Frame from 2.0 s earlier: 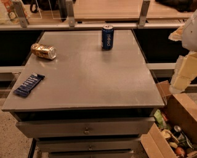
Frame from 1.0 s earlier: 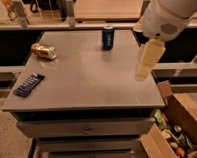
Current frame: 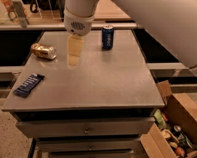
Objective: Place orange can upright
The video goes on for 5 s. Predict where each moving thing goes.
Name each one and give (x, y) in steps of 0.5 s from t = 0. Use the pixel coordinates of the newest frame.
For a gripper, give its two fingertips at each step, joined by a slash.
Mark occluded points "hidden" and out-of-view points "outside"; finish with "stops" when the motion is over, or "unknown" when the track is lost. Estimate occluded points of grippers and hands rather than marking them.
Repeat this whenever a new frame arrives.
robot gripper: (72, 67)/(73, 27) (68, 63)/(70, 26) (64, 59)/(67, 26) (60, 55)/(64, 25) (54, 53)/(59, 25) (49, 51)/(55, 25) (48, 51)/(54, 27) (43, 56)/(49, 33) (40, 60)/(46, 36) (39, 62)/(45, 38) (37, 63)/(45, 39)

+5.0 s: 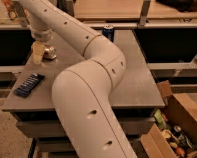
orange soda can: (44, 51) (44, 51) (44, 51) (44, 51) (44, 51) (46, 49) (47, 45) (48, 42) (52, 39) (57, 39) (61, 38)
robot gripper: (37, 63)/(45, 39) (37, 63)/(45, 40) (38, 63)/(45, 41) (41, 59)/(45, 48) (42, 58)/(45, 49) (44, 57)/(46, 48) (45, 52)/(48, 43) (46, 49)/(49, 40) (49, 47)/(53, 38) (54, 47)/(58, 38) (57, 46)/(62, 37)

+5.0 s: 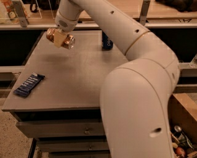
orange soda can: (61, 38) (66, 41) (74, 46) (74, 46) (73, 46) (73, 46) (72, 46) (74, 47) (78, 48) (82, 48) (86, 48)
robot gripper: (57, 46)/(62, 37) (62, 48)/(66, 39) (70, 52)/(74, 43) (69, 52)/(73, 42) (68, 53)/(73, 42) (67, 53)/(72, 42) (66, 52)/(72, 42) (68, 53)/(74, 42) (72, 53)/(78, 42) (76, 53)/(82, 42) (80, 52)/(86, 42)

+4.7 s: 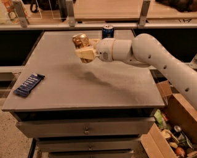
orange soda can: (83, 48) (88, 47) (95, 44) (103, 41) (111, 40) (113, 41) (121, 42) (128, 44) (130, 45) (131, 44) (131, 43)
robot gripper: (77, 53)/(83, 43) (82, 52)/(88, 42) (89, 49)/(96, 39) (97, 46)/(104, 36) (104, 45)/(111, 35) (105, 45)/(114, 35) (114, 46)/(122, 37) (120, 48)/(129, 39) (123, 49)/(131, 40) (123, 47)/(132, 40) (124, 46)/(132, 39)

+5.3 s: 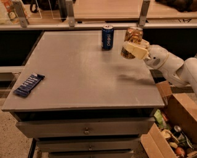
orange soda can: (132, 43) (133, 44) (135, 45) (138, 45) (143, 45) (146, 45) (148, 47) (147, 49) (147, 49) (145, 53) (144, 59)
robot gripper: (124, 45)/(133, 38) (126, 46)/(134, 39) (128, 47)/(136, 40) (131, 47)/(139, 40) (137, 48)/(144, 40) (140, 48)/(147, 40) (142, 51)/(148, 41) (141, 54)/(147, 43) (140, 55)/(147, 43) (139, 60)/(146, 47) (138, 67)/(144, 53)

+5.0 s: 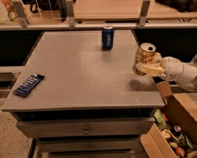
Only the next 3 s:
orange soda can: (144, 59) (143, 61) (142, 63) (142, 64) (142, 67) stops
robot gripper: (138, 67)/(144, 53) (137, 69)/(143, 55) (136, 71)/(143, 57) (136, 72)/(142, 59) (139, 81)/(139, 53) (145, 85)/(141, 49) (148, 79)/(143, 44)

